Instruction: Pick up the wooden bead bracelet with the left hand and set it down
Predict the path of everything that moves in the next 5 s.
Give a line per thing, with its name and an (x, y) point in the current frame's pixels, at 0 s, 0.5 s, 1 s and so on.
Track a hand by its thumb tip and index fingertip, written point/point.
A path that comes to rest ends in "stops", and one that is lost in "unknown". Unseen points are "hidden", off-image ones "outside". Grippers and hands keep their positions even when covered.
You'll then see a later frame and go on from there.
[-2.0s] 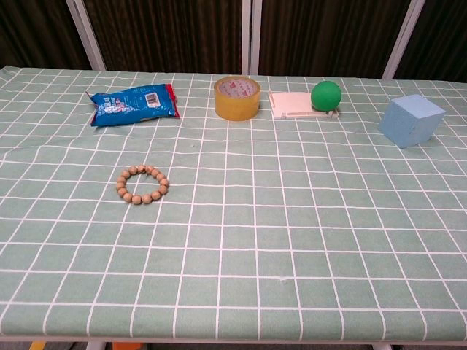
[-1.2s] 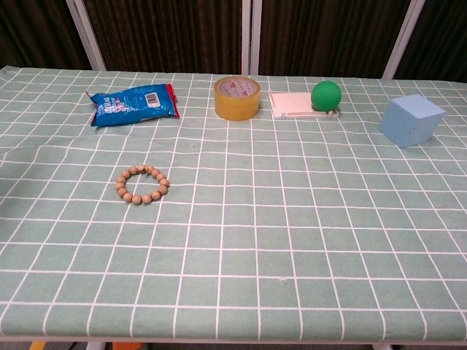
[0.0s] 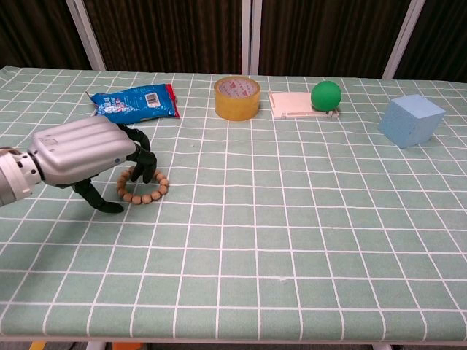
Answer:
wooden bead bracelet: (142, 184) (144, 183) (141, 178) (131, 150) (129, 145) (132, 144) (119, 132) (113, 135) (110, 145) (105, 132) (101, 105)
left robot hand: (123, 209)/(146, 182) (131, 203)/(144, 192) (135, 187)/(140, 176) (125, 134)/(127, 138) (115, 112)/(130, 126) (104, 95)/(137, 123) (90, 75)/(119, 113) (86, 78)/(110, 116) (96, 106)/(111, 127) (103, 112)/(106, 116) (90, 78)/(104, 91)

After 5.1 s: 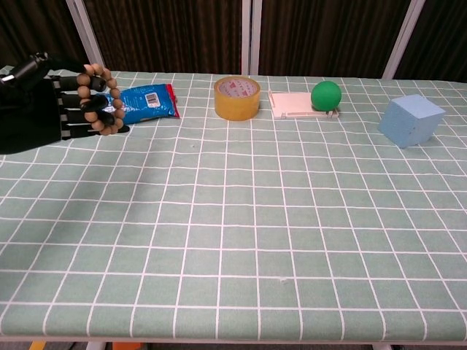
wooden bead bracelet: (101, 100) (116, 112) (124, 123) (125, 128) (122, 128) (123, 128) (122, 124) (118, 110) (121, 103) (123, 92) (136, 99)
left robot hand: (87, 70)/(104, 86) (85, 64)/(115, 101) (108, 85)/(124, 111) (120, 105)/(124, 117) (114, 97)/(120, 114) (113, 97)/(120, 114) (113, 97)/(120, 111) (115, 96)/(128, 99) (112, 92)/(143, 89) (98, 84)/(147, 76) (112, 88)/(156, 87)

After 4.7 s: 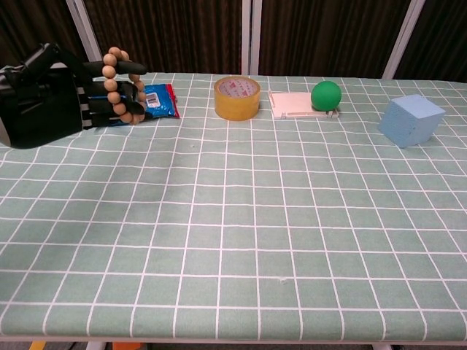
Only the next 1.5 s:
wooden bead bracelet: (124, 86) (143, 108) (156, 139) (161, 178)
left robot hand: (91, 82)/(146, 71) (126, 92)/(162, 98) (130, 149)/(165, 122) (72, 145)/(97, 81)

